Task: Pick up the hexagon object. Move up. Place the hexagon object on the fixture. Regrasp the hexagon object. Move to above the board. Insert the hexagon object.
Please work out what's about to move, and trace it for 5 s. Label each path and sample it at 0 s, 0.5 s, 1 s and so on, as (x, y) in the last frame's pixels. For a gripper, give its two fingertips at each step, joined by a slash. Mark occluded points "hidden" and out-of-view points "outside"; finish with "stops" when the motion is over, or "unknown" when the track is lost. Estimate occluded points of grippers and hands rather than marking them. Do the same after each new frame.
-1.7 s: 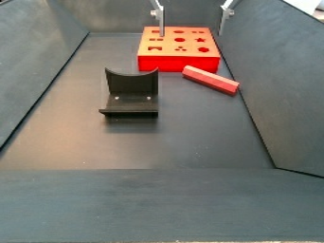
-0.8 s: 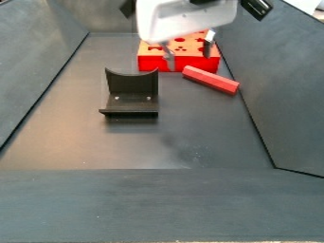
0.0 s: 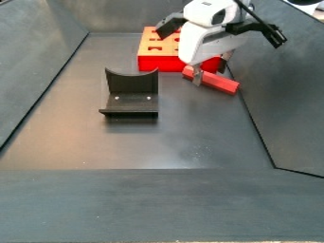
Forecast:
red hexagonal peg: (211, 80) (210, 81) (209, 82) (208, 83) (208, 80) (211, 66) (214, 47) (219, 25) (216, 18) (204, 22) (188, 25)
gripper: (198, 83)/(218, 72) (198, 90)/(218, 79) (205, 86)/(214, 82) (202, 85)/(211, 81) (204, 87)/(213, 82) (205, 71)/(215, 67) (208, 51)/(219, 48) (213, 28)/(224, 25) (208, 21)/(223, 19) (191, 25)/(210, 25) (174, 28)/(195, 29)

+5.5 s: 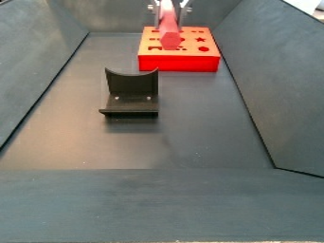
red hexagonal peg: (169, 24) (154, 23) (140, 22) (132, 33) (133, 59) (131, 75) stops
gripper: (157, 26)/(177, 28) (142, 24)/(162, 25) (129, 22)/(148, 22) (121, 31)/(140, 31) (123, 63)/(140, 63) (122, 81)/(138, 81) (111, 79)/(147, 78) (105, 52)/(145, 51) (101, 25)/(143, 24) outside outside

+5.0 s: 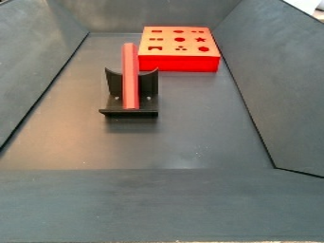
red hexagonal peg: (131, 76) (131, 76) (131, 76) (131, 76) (131, 76) (131, 76) (131, 76) (131, 76) (130, 63) (129, 41) (127, 14)
gripper: outside outside outside outside outside outside (110, 30)/(149, 28) (113, 57)/(149, 55) (124, 60)/(140, 59) (122, 30)/(139, 30) outside

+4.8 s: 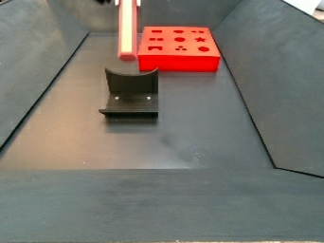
red hexagonal peg: (128, 21) (126, 3) (126, 0) hidden hidden hidden (188, 2) (200, 6) (211, 12) (212, 19) (211, 22)
gripper: (120, 10)/(139, 10) outside outside outside outside outside outside outside outside (207, 2)/(221, 4) (207, 6)/(221, 8)

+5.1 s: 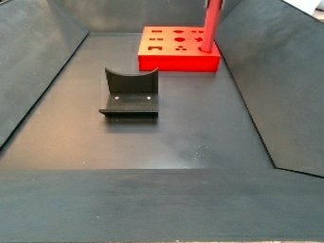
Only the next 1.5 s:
red hexagonal peg: (211, 23) (208, 25) (206, 29) (206, 33)
gripper: (206, 6)/(220, 8) (202, 9)/(216, 11) (199, 21)/(213, 23) (199, 24)/(212, 26)

